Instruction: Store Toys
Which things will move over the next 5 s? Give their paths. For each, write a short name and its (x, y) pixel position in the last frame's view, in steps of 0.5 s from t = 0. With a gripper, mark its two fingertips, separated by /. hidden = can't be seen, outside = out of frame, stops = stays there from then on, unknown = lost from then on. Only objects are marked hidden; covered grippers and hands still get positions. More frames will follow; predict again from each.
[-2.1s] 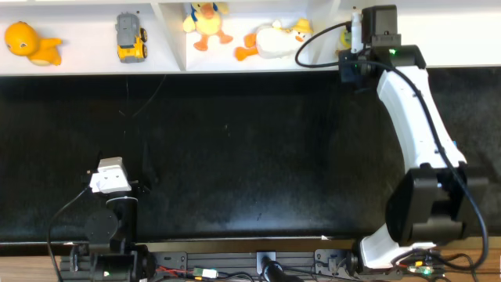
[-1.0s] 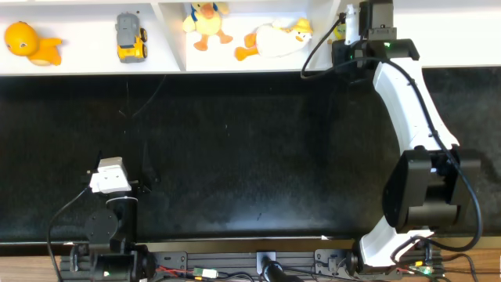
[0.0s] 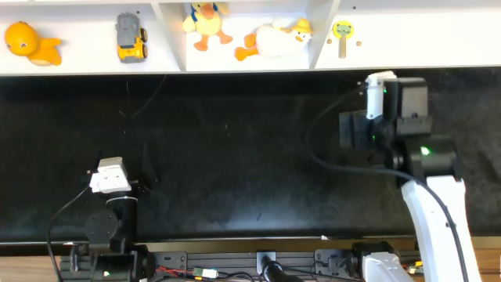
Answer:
robot's right gripper: (342, 123)/(386, 114) (346, 121)/(392, 113) (362, 138)/(407, 132) (422, 169)/(469, 165) (444, 172)/(486, 162) (433, 166)/(472, 161) (432, 156)/(469, 157) (423, 150)/(460, 151) (425, 157)/(460, 158) (433, 159)/(455, 160) (434, 157)/(452, 158)

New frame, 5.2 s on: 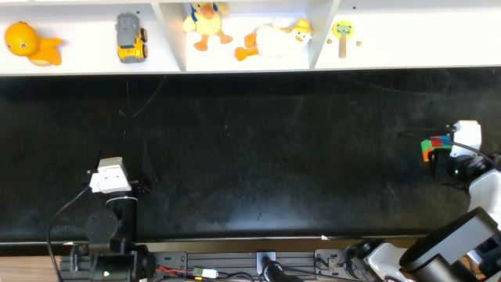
multicolored puzzle cube: (437, 149) (447, 113) (451, 78) (443, 51) (436, 41) (437, 35) stops
robot's right gripper: (429, 154)/(447, 153) (442, 118)/(462, 115) (445, 84)/(466, 79) (436, 58)/(456, 53) (430, 46)/(449, 42) (431, 41)/(449, 39) (419, 41)/(459, 37) (419, 38)/(463, 33) (391, 91)/(434, 85) (346, 104)/(390, 99) (339, 131)/(381, 127)

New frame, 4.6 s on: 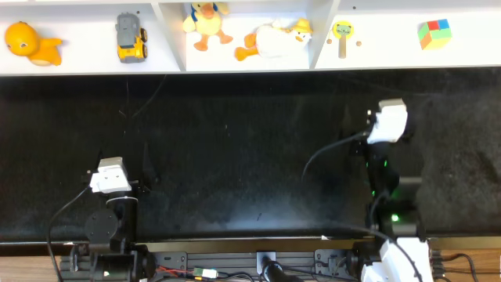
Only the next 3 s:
robot's right gripper: (345, 107)/(389, 103) (336, 137)/(377, 133) (335, 144)/(376, 140) (343, 142)/(385, 140) (350, 140)/(394, 139) stops

